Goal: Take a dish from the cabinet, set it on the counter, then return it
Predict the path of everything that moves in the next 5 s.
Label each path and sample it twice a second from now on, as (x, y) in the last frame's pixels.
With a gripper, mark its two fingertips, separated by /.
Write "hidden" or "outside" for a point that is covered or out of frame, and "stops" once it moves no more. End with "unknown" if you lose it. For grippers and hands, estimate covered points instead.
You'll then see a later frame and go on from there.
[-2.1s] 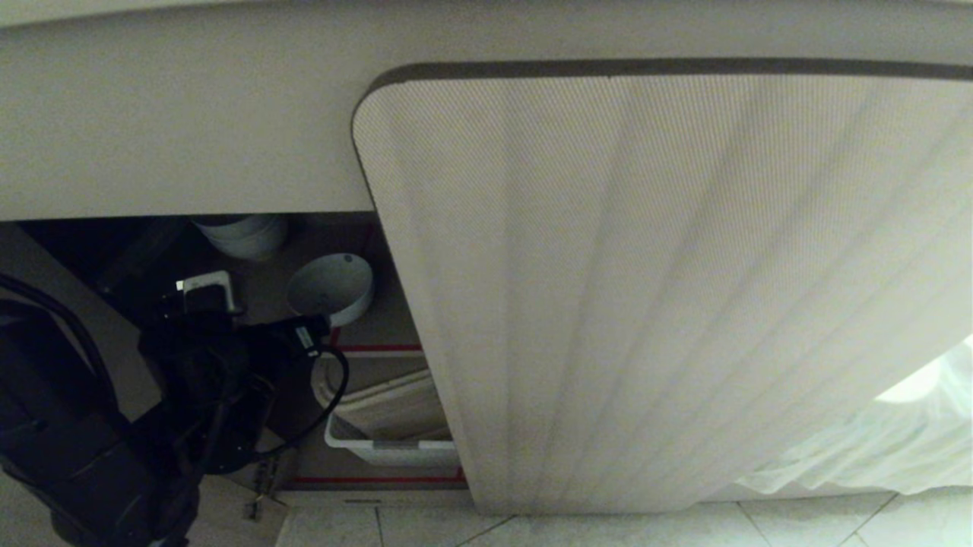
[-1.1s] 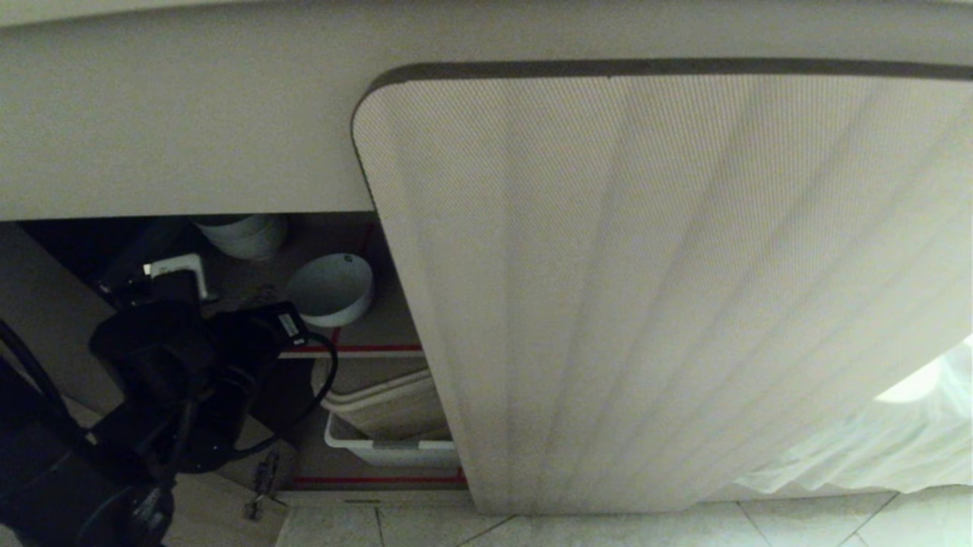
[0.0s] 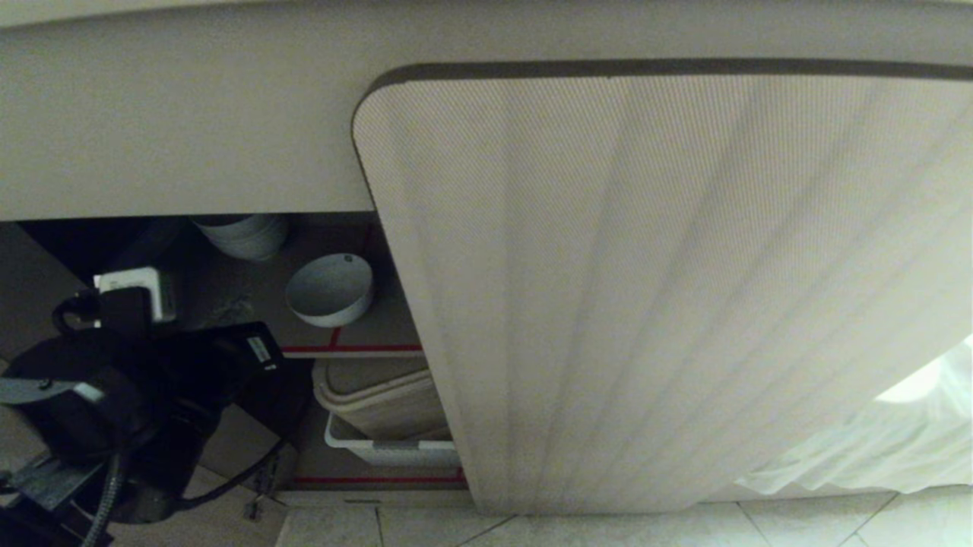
robot's left gripper: (232, 302)/(235, 301) (224, 317)/(226, 316) (203, 328)/(206, 328) (189, 339)/(192, 339) (139, 337)/(143, 337) (127, 384)/(130, 384) (98, 463)/(101, 463) outside outside outside outside

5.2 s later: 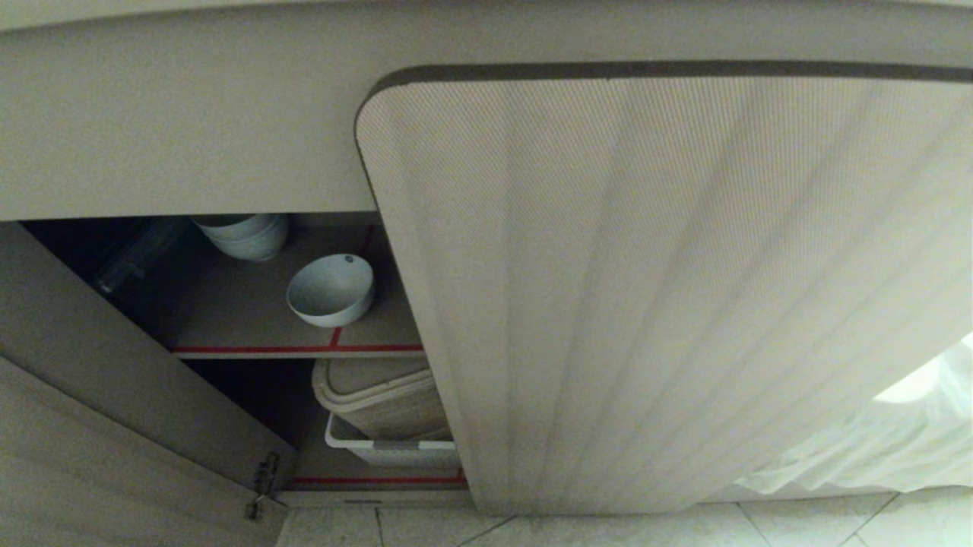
beige ribbed cabinet door: (99, 480) (99, 480) (99, 480) (99, 480) (106, 446) (113, 389) (123, 332) (127, 316) stops

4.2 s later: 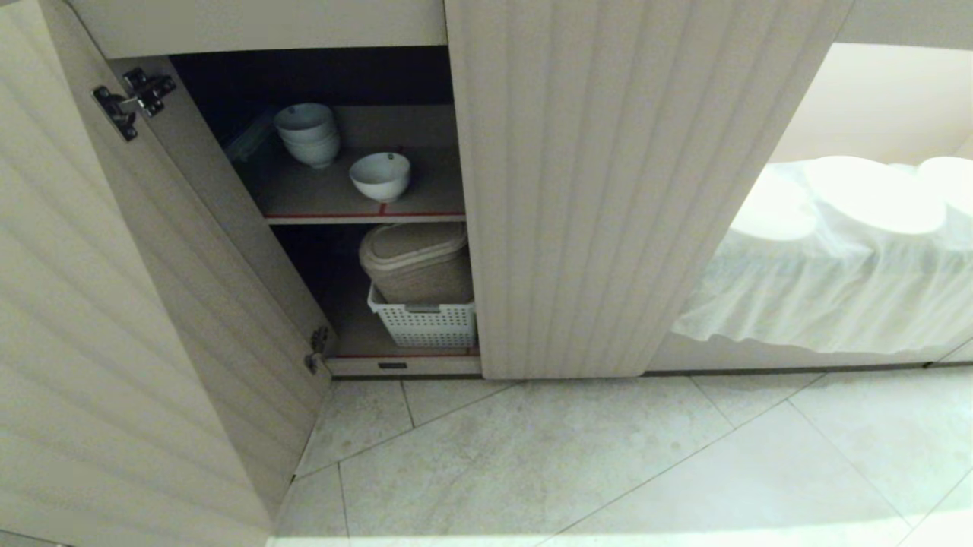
beige ribbed cabinet door: (128, 315) (128, 315) (128, 315) (128, 315) (129, 314) (140, 308) (148, 307) (156, 305) stops

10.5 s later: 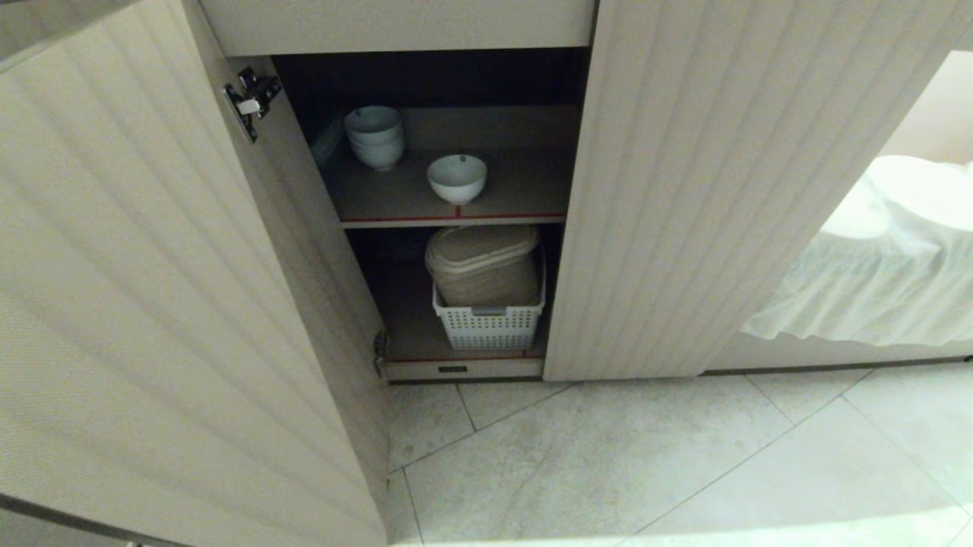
beige ribbed cabinet door: (170, 302) (173, 300) (173, 299) (173, 299) (173, 299) (173, 299) (173, 299) (178, 287) (195, 242) (193, 243) (184, 253)
robot's left gripper: outside outside outside outside outside (0, 320)/(5, 320) (6, 334)/(10, 335) (1, 339)/(5, 339) outside (18, 356)/(22, 356) (59, 340)/(62, 341)

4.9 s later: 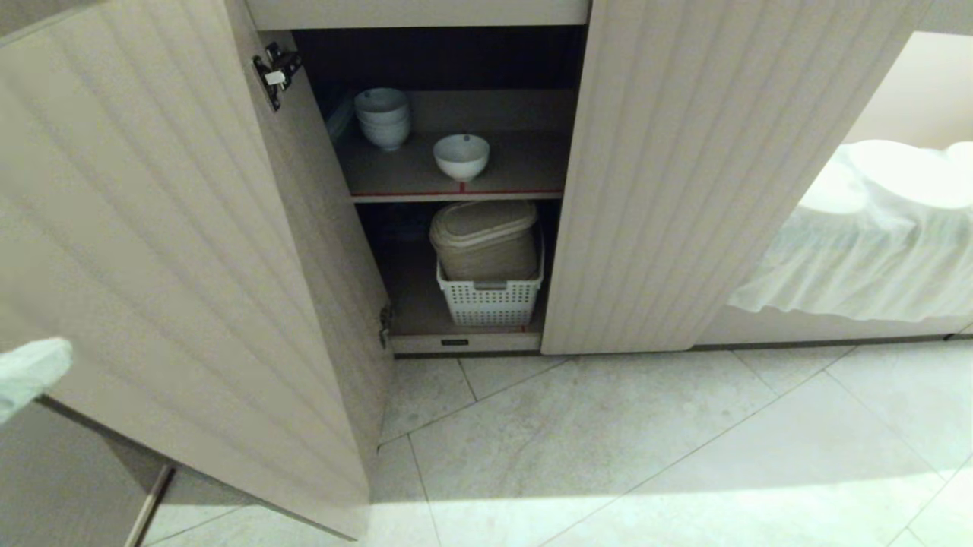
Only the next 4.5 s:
robot's left gripper: (37, 345)/(40, 346) (119, 328)/(122, 329) (146, 279)/(150, 279) outside outside outside outside outside outside outside

